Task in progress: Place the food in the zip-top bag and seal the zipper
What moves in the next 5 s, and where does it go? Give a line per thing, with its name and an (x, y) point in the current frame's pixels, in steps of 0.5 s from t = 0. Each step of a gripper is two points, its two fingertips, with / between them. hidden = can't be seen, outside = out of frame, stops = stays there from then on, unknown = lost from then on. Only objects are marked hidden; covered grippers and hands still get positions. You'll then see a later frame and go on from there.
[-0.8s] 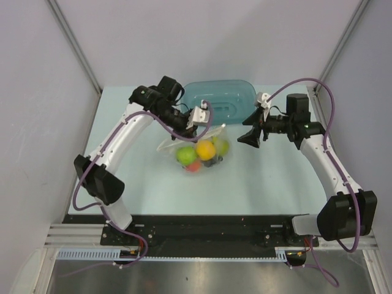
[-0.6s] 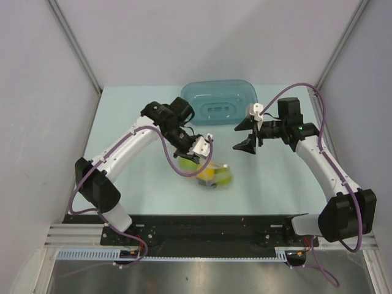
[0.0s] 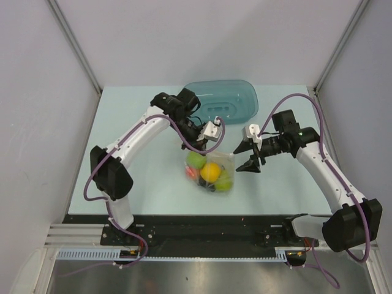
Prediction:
clear zip-top bag of fruit: (209, 170) (208, 165) (207, 164) (208, 164) (208, 163) (213, 160) (221, 155) (219, 160) (213, 174) (212, 170) (212, 167)
robot's left gripper: (205, 155)/(205, 155) (204, 155)/(204, 155) (215, 128)/(215, 141) (233, 135)/(234, 145) (233, 145)/(233, 145) (216, 142)/(216, 142) (187, 138)/(187, 138) (181, 143)/(181, 143) (174, 151)/(174, 151) (183, 140)/(185, 142) (165, 101)/(179, 111)
robot's right gripper: (236, 169)/(233, 153) (228, 151)/(228, 151) (229, 149)/(229, 149) (229, 148)/(229, 148) (230, 147)/(230, 147) (238, 142)/(238, 142) (251, 136)/(251, 136) (249, 140)/(249, 140) (242, 155)/(242, 155) (236, 148)/(239, 142) (256, 119)/(272, 107)

